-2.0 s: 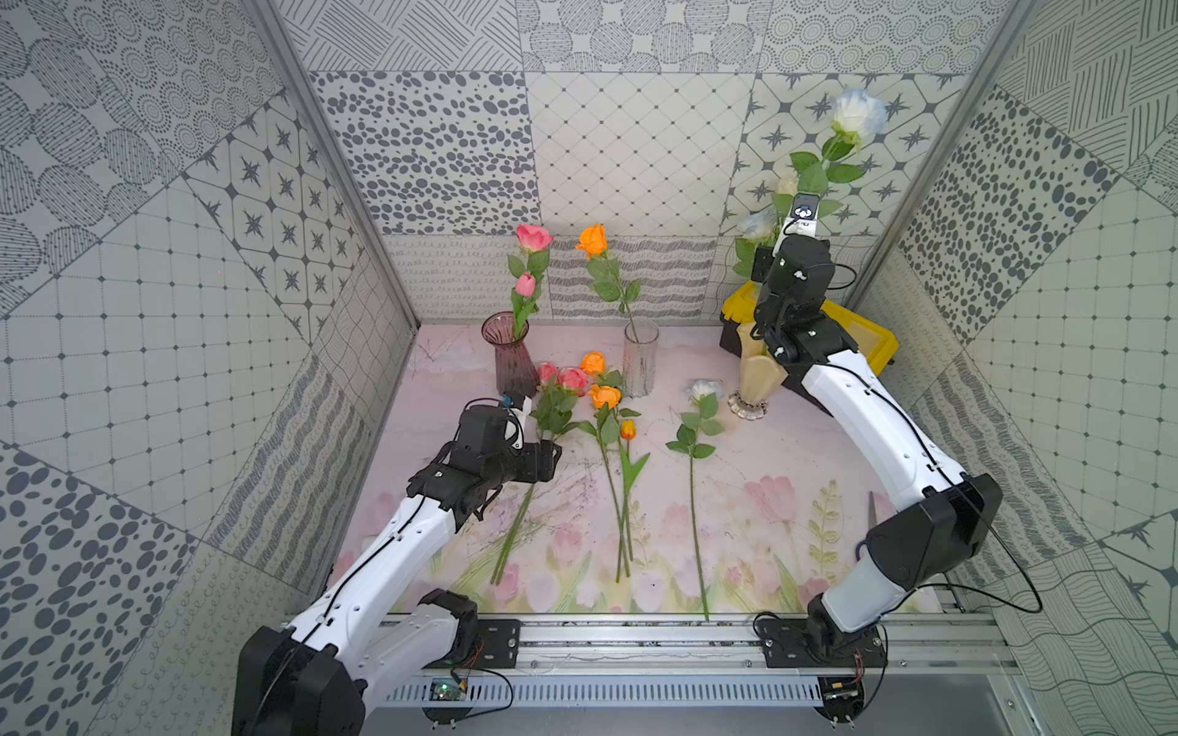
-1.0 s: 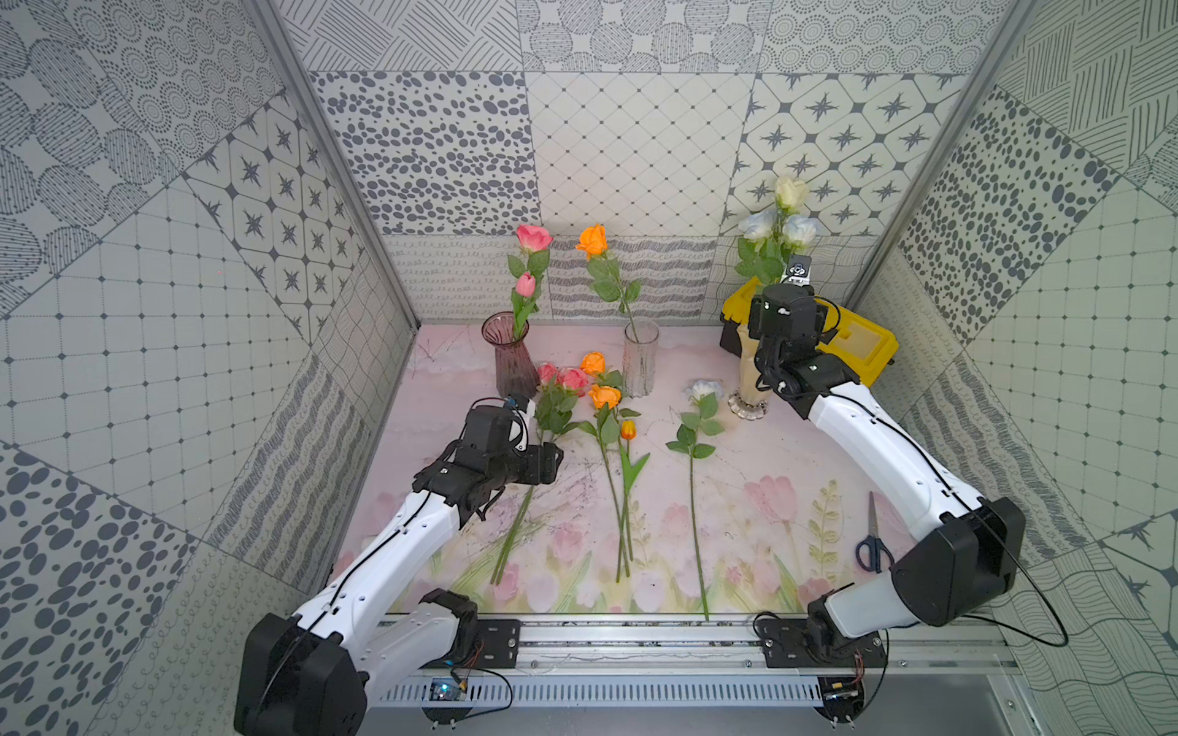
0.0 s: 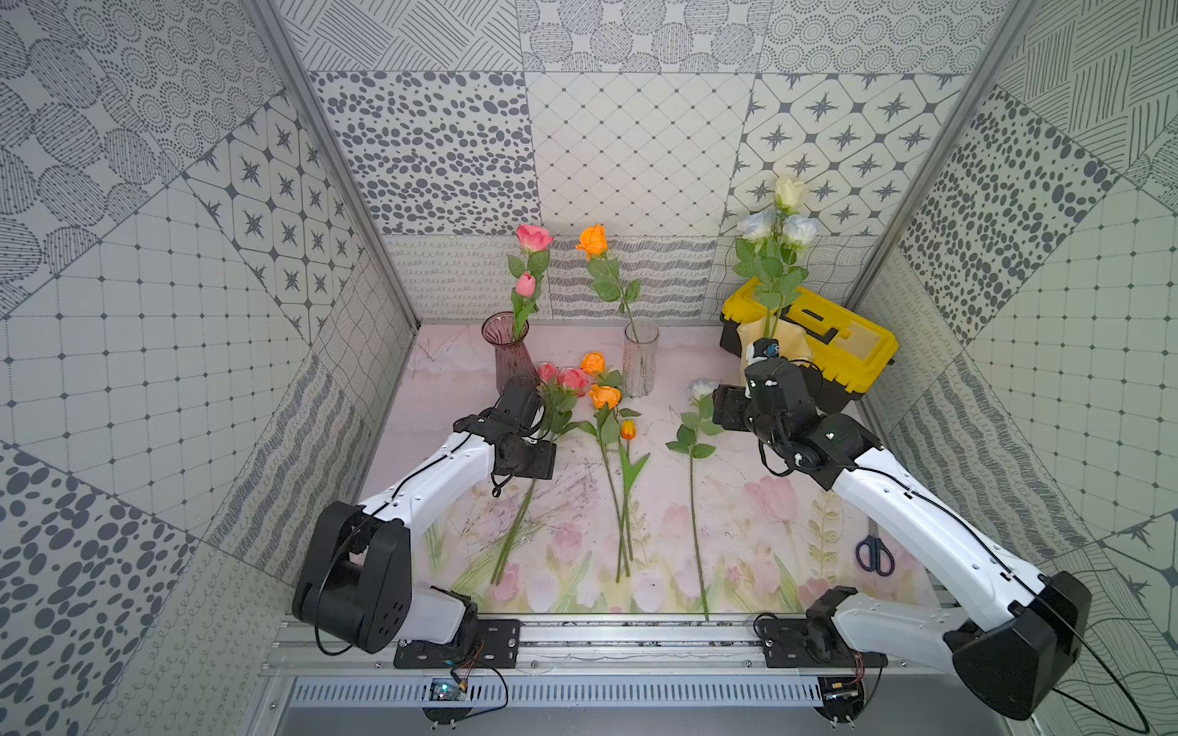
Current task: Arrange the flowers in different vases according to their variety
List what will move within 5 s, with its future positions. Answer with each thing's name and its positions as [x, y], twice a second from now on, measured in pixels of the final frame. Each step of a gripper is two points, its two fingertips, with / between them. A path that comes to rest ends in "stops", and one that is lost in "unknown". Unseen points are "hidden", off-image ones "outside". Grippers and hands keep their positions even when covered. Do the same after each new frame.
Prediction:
pink rose: [545, 454] [545, 454] [545, 454] [546, 454] [547, 454] [547, 454] [551, 456] [550, 447] [549, 407] [549, 347] [539, 224]
robot's left gripper: [523, 463]/[553, 466] [542, 450]/[565, 455] [545, 449]/[566, 455] [548, 451]/[565, 456] [552, 454]/[566, 458] [549, 461]/[563, 465] [557, 465]/[559, 465] [550, 461]/[552, 462] [545, 429]/[548, 430] [551, 379]/[554, 379] [542, 272]/[545, 273]
robot's right gripper: [714, 393]/[750, 397] [718, 409]/[753, 414] [720, 412]/[754, 418] [723, 412]/[757, 418] [725, 411]/[757, 418] [727, 411]/[759, 420] [731, 417]/[763, 425] [733, 421]/[764, 429] [732, 422]/[763, 431] [730, 423]/[761, 432] [723, 428]/[753, 436]

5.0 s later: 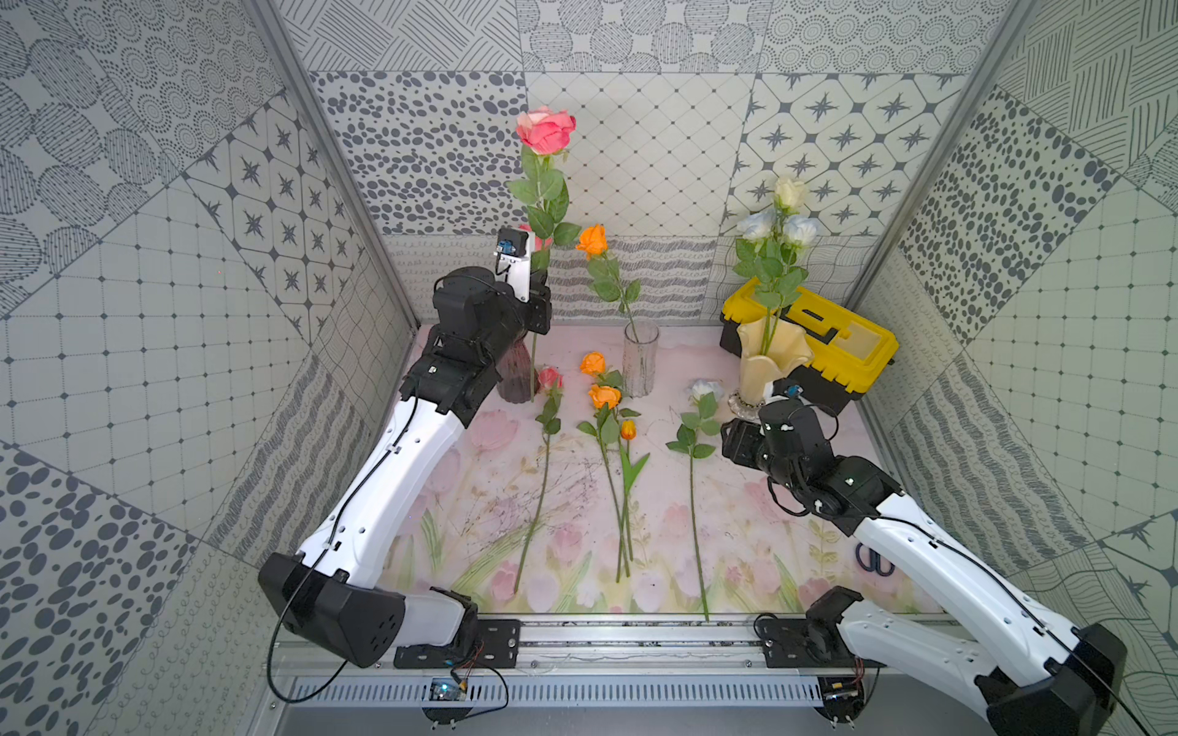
pink rose: [539, 224] [510, 155] [508, 212] [537, 287] stops
bluish white rose: [696, 467] [696, 467] [696, 467] [696, 467] [696, 467] [696, 467] [696, 467] [696, 467] [696, 466] [707, 416] [787, 251]
robot's left gripper: [542, 272]/[545, 273] [514, 199]/[517, 200] [508, 240]/[511, 241] [481, 287]/[527, 293] [467, 327]/[519, 329] [483, 383]/[533, 388] [503, 431]/[547, 435] [510, 444]/[552, 446] stops
robot's right gripper: [723, 428]/[753, 436] [719, 428]/[749, 436] [716, 428]/[747, 437] [697, 441]/[727, 447] [671, 459]/[701, 461] [679, 467]/[708, 470] [682, 482]/[702, 483] [682, 481]/[695, 482] [687, 482]/[690, 482] [701, 431]/[703, 431] [758, 293]/[761, 293]

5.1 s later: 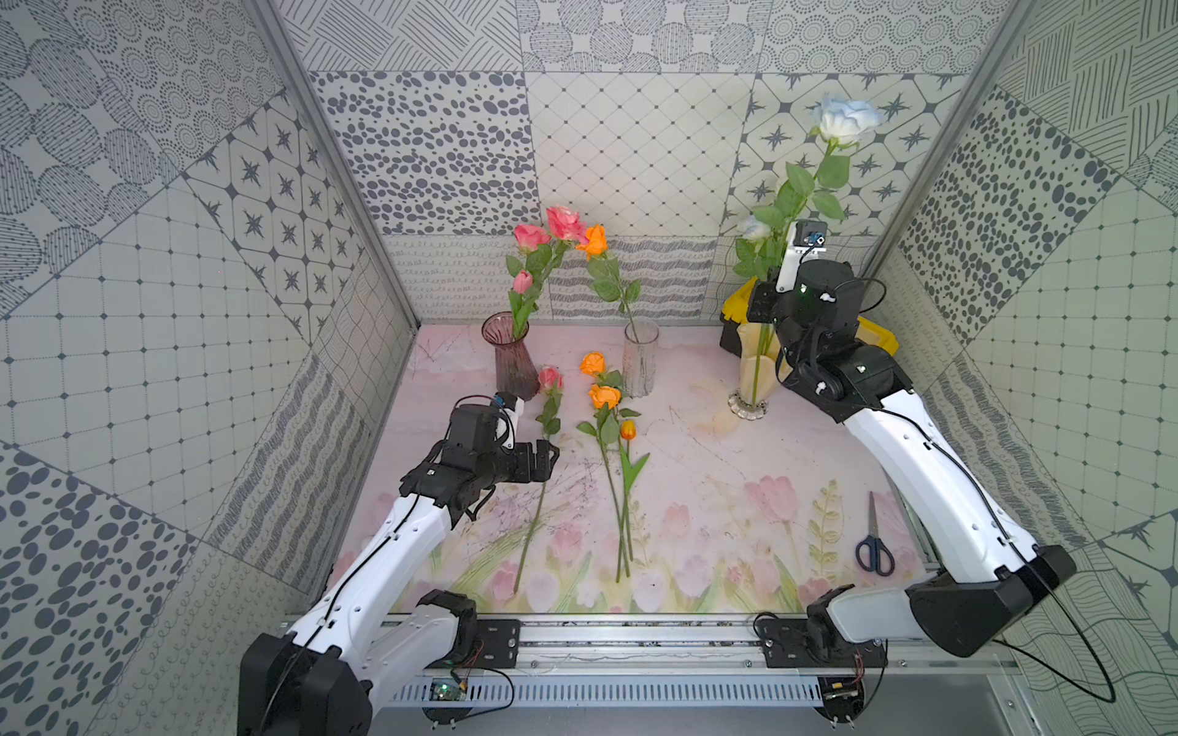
bluish white rose: [803, 219] [825, 162] [797, 208] [740, 264] [719, 284] [721, 280] stops
pink rose: [545, 464] [545, 464] [545, 464] [545, 464] [545, 464] [545, 464] [545, 464] [541, 462] [534, 456] [539, 386] [523, 280]
robot's left gripper: [516, 451]/[558, 452] [518, 452]/[559, 453] [519, 452]/[560, 454] [518, 457]/[560, 459] [517, 466]/[553, 466] [527, 463]/[559, 466] [534, 458]/[555, 461] [549, 451]/[550, 451] [543, 443]/[545, 443] [543, 389]/[545, 389] [529, 305]/[531, 305]
robot's right gripper: [770, 270]/[773, 270] [792, 210]/[796, 210] [777, 252]/[785, 253] [769, 275]/[810, 282] [739, 332]/[778, 337] [712, 395]/[746, 401] [694, 441]/[723, 448] stops

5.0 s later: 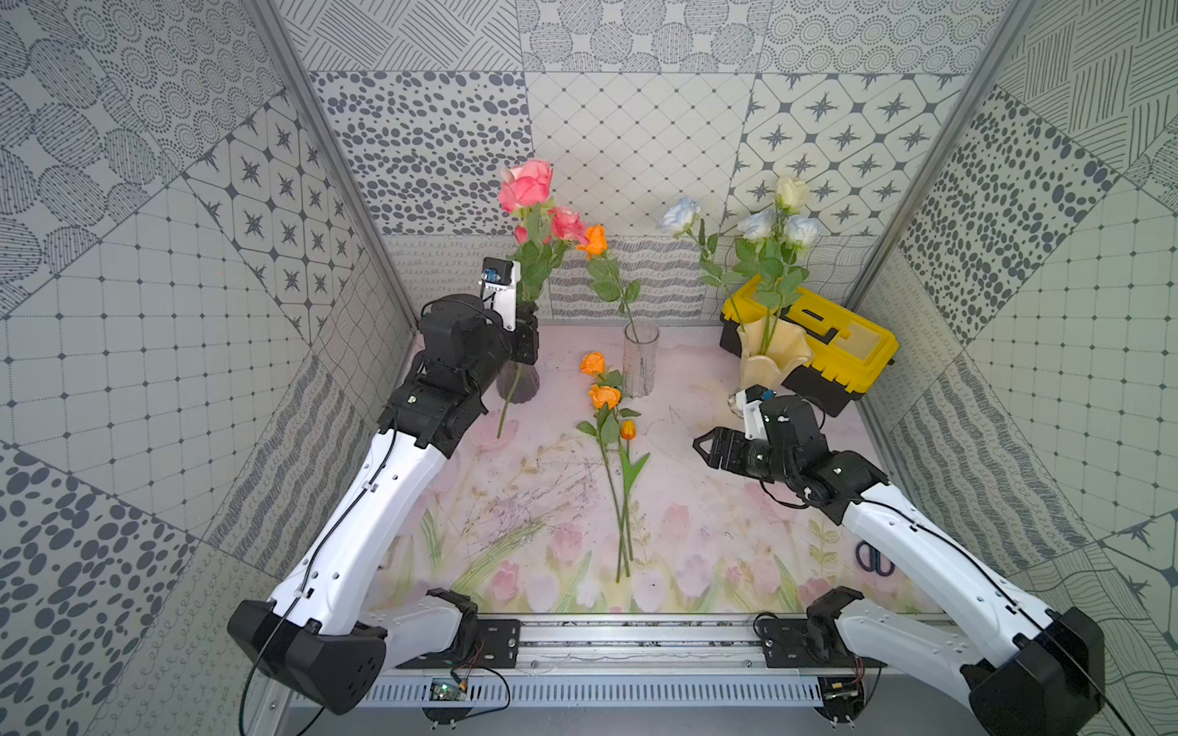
pink rose: [523, 280] [486, 183] [486, 196] [495, 223] [504, 247] [513, 270] stops
large orange rose: [609, 460] [609, 460] [609, 460] [609, 460] [609, 460] [609, 460] [609, 460] [609, 460] [608, 461] [603, 465] [607, 417]
robot's left gripper: [529, 305]/[531, 305] [495, 210]/[497, 211] [497, 220]/[499, 220] [491, 273]/[533, 273] [480, 299]/[529, 296] [480, 361]/[531, 360] [480, 427]/[529, 426] [488, 457]/[536, 454] stops
robot's right gripper: [694, 444]/[721, 452] [694, 444]/[721, 452] [695, 446]/[722, 454] [693, 445]/[720, 453] [684, 452]/[711, 458] [648, 477]/[677, 478] [603, 483]/[630, 478] [598, 491]/[619, 484] [603, 503]/[619, 497] [610, 500]/[613, 499] [611, 469]/[614, 468]

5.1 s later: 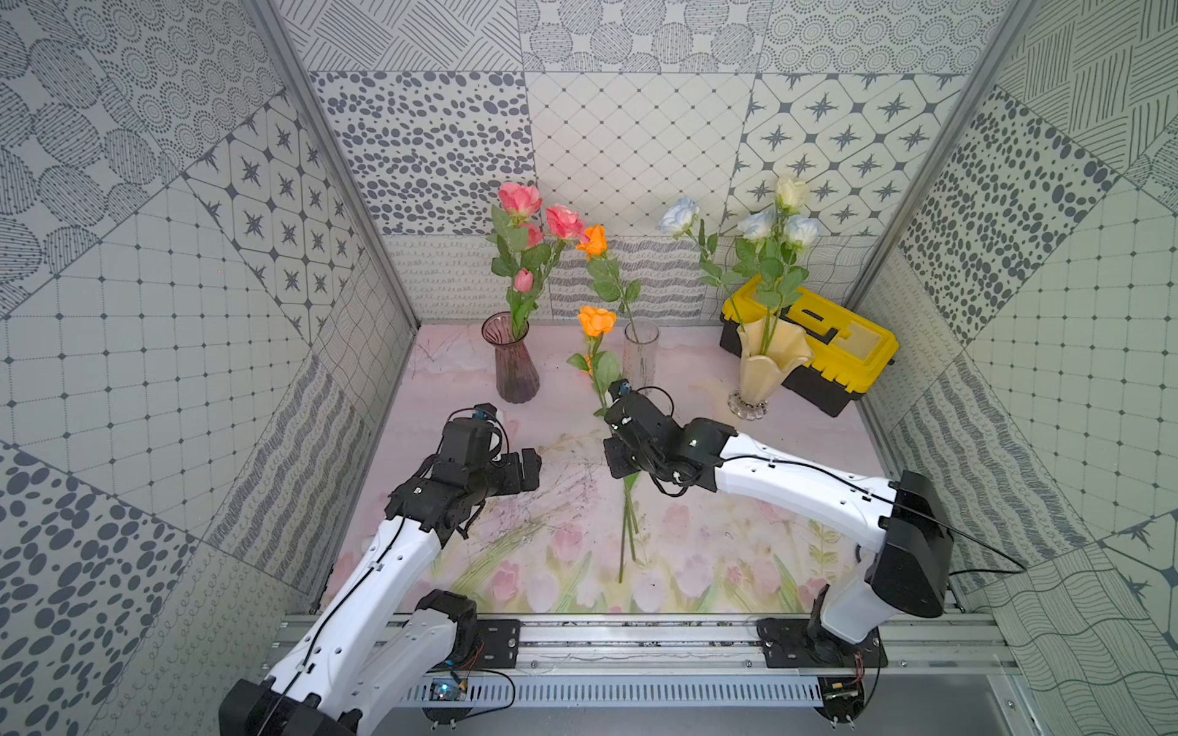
large orange rose: [609, 399] [656, 255] [644, 196] [640, 225] [630, 294] stops
robot's right gripper: [613, 445]/[616, 444] [646, 313]/[649, 313] [636, 252]/[639, 252] [640, 273]/[643, 273] [637, 313]/[666, 307] [636, 356]/[668, 350] [619, 453]/[645, 450] [599, 528]/[625, 524] [604, 541]/[630, 537] [602, 539]/[628, 536] [612, 528]/[627, 527]

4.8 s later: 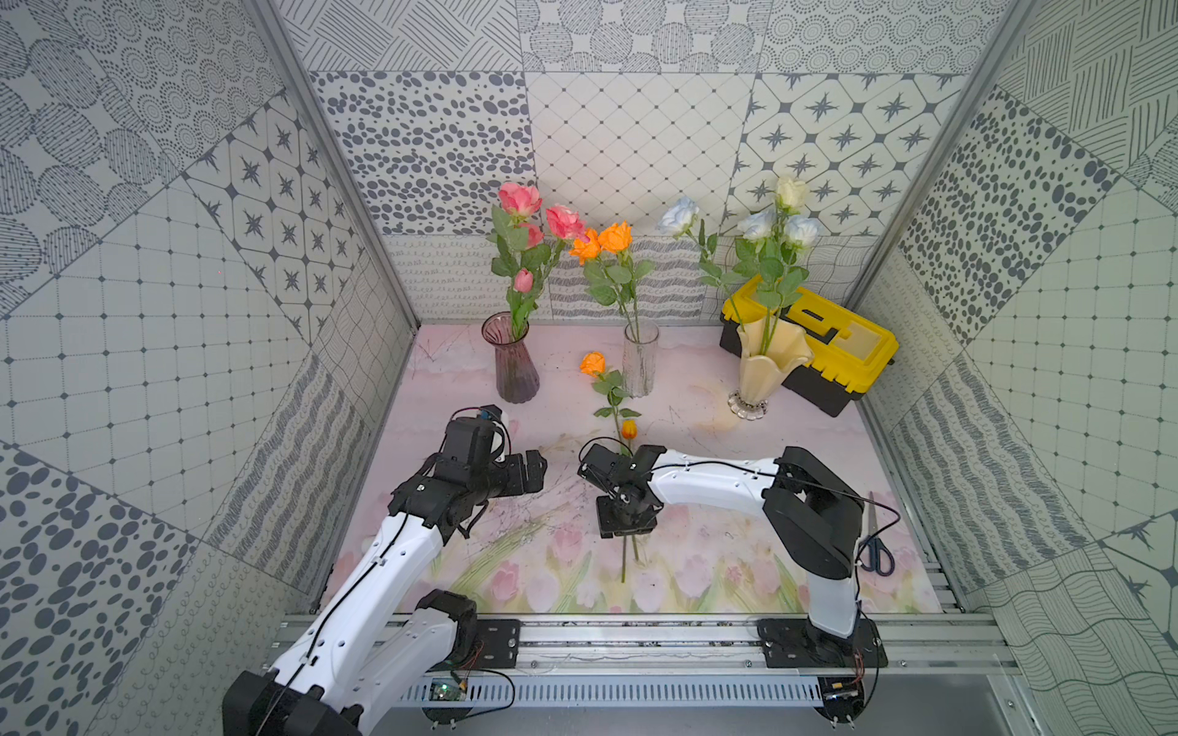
orange tulip: [628, 489] [626, 488] [626, 477] [635, 404] [676, 282] [670, 217] [646, 262] [651, 320] stops
robot's right gripper: [605, 533]/[629, 530] [624, 524]/[626, 524] [628, 513]/[630, 513] [629, 471]/[631, 471] [659, 345]/[661, 345] [656, 269]/[657, 269] [640, 292]/[648, 292] [616, 340]/[639, 336] [617, 407]/[640, 403] [600, 452]/[626, 447] [603, 442]/[625, 439]

